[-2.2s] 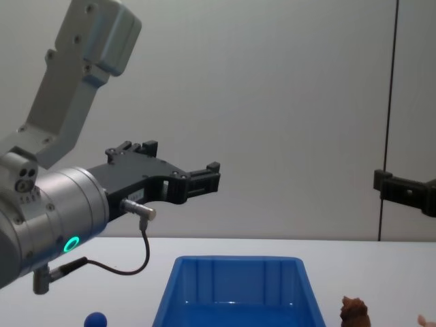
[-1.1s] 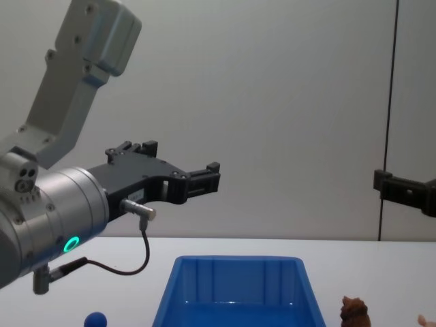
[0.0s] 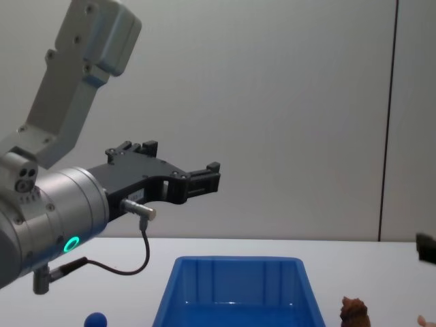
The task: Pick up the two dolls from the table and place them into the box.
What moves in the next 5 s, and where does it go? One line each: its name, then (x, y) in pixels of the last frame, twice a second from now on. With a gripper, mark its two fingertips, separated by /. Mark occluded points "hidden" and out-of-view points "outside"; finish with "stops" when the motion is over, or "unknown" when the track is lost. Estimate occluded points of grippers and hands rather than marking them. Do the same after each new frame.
pink pig doll: (430, 324) (430, 324) (430, 324) (427, 324) (420, 299) (386, 259) (315, 266) (242, 321) (219, 326) stops
robot's right gripper: (418, 245)/outside (416, 304)/outside outside outside outside (374, 278)/(398, 273) (309, 248)/(332, 241) (226, 258)/(271, 241) (213, 272)/(270, 251) (259, 278)/(318, 259) (324, 295)/(387, 278)

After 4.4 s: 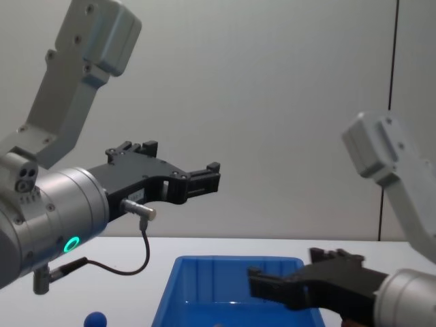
brown animal doll: (355, 316) (355, 316) (355, 316) (355, 316) (355, 312) (355, 306) (315, 309) (266, 315) (216, 320) (219, 320) (222, 319)
robot's right gripper: (249, 277)/(307, 258) (315, 290)/(377, 273) (350, 317)/(414, 301) outside outside outside (339, 275)/(359, 271) (288, 256)/(307, 252) (256, 272)/(300, 263) (291, 270)/(353, 257) (342, 263)/(408, 249)

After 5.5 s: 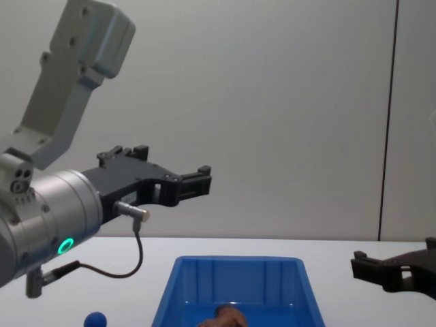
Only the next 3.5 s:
blue rounded toy: (95, 322) (95, 322) (95, 322) (95, 322) (96, 322) (99, 322) (114, 292) (128, 263)
robot's left gripper: (141, 157)/(199, 177) (108, 194)/(166, 208) (81, 243)/(137, 256) (73, 278)/(128, 292) (76, 303)/(126, 313) (88, 322)/(113, 326) (97, 317)/(109, 319) (117, 263)/(125, 265)

